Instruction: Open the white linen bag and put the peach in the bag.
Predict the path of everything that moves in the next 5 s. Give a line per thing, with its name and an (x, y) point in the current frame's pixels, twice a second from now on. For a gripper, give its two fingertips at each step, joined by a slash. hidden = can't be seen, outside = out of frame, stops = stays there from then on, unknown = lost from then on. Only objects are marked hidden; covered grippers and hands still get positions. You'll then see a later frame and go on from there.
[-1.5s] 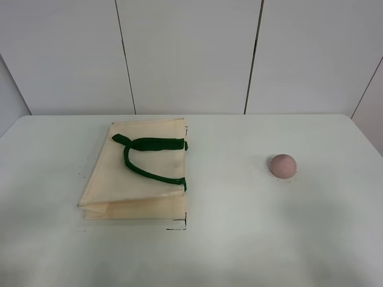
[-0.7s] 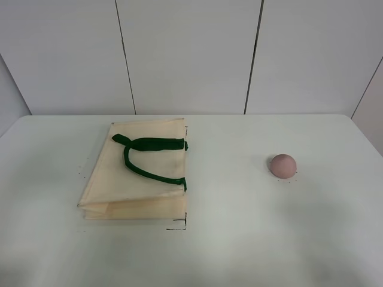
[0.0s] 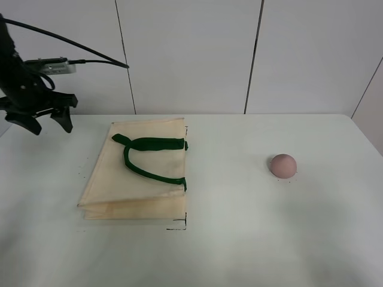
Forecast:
white linen bag with green handles: (139, 170) (139, 170) (139, 170) (139, 170) (139, 170) (138, 169) (135, 168) (133, 167) (134, 161) (134, 155) (135, 150)
left gripper: (38, 135)/(69, 133) (72, 146)/(101, 145) (106, 157)/(133, 158) (120, 164)/(146, 165) (122, 164)/(147, 165) (122, 149)/(142, 150) (120, 124)/(132, 125) (119, 100)/(123, 100) (115, 79)/(119, 80) (110, 59)/(115, 60) (107, 44)/(111, 45)

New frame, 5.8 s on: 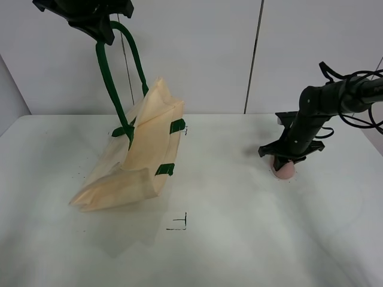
pink peach: (283, 166) (276, 134) (219, 83) (179, 112) (147, 139) (138, 160) stops
right gripper: (276, 170)/(292, 164) (272, 139)/(280, 132) (214, 90)/(221, 81) (172, 116)/(177, 107) (143, 140)/(153, 132) (165, 149)/(193, 144) (224, 132)/(258, 123) (272, 125)/(307, 121) (309, 143)/(354, 139) outside outside

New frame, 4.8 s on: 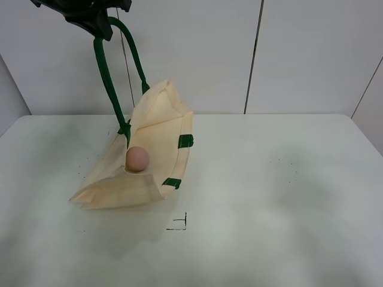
white linen bag with green handles: (139, 151) (139, 153) (141, 164) (142, 171) stops
left gripper: (105, 40)/(109, 41) (108, 46)/(112, 47) (120, 81)/(125, 82) (133, 128)/(141, 129) (115, 126)/(138, 131) (63, 127)/(89, 127) (29, 151)/(60, 151) (0, 185)/(28, 186) (0, 239)/(3, 239) outside outside

